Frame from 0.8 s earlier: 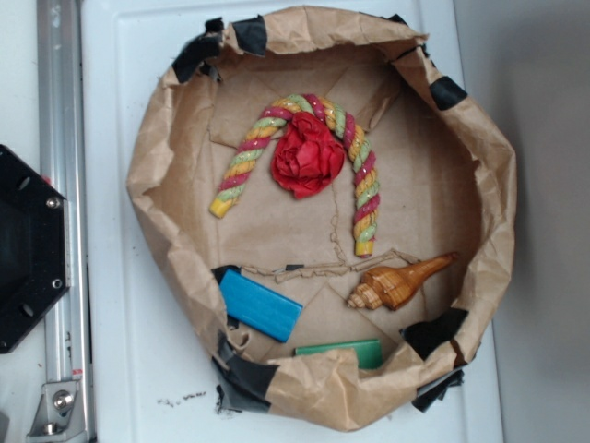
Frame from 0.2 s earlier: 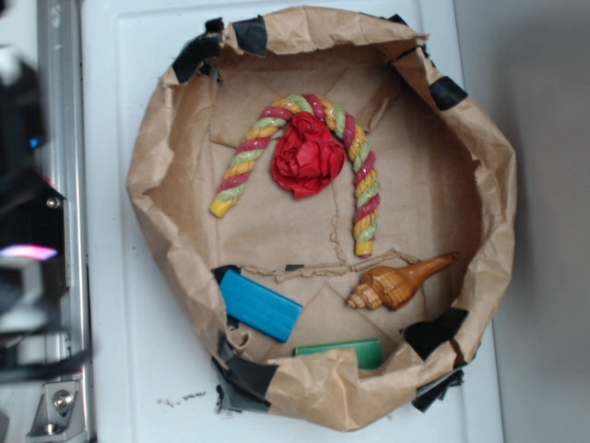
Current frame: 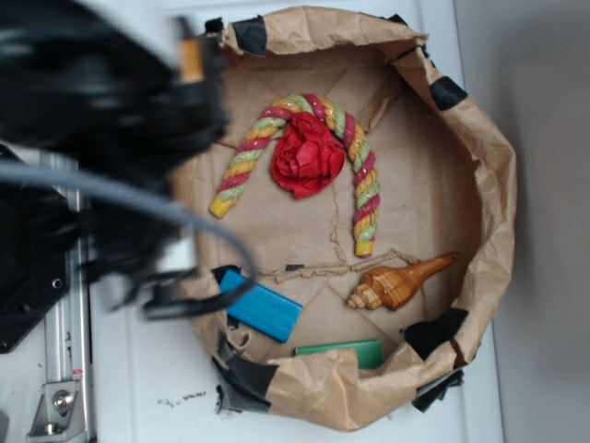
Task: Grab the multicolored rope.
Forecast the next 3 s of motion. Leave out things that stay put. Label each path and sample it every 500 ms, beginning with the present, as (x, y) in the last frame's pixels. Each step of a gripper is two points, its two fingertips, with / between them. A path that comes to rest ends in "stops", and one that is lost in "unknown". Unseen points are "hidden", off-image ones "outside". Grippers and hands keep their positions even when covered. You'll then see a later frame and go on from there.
multicolored twisted rope: (302, 166) (302, 166) (302, 166) (302, 166) (307, 166) (294, 158) (265, 144)
red crumpled paper ball: (307, 156) hidden hidden hidden hidden hidden (220, 149)
black robot gripper: (152, 115)/(138, 217) (279, 121)/(268, 209) (342, 127)/(334, 202) (339, 138)/(332, 194) (361, 152)/(354, 189) (340, 148)/(333, 181) (284, 132)/(277, 166)

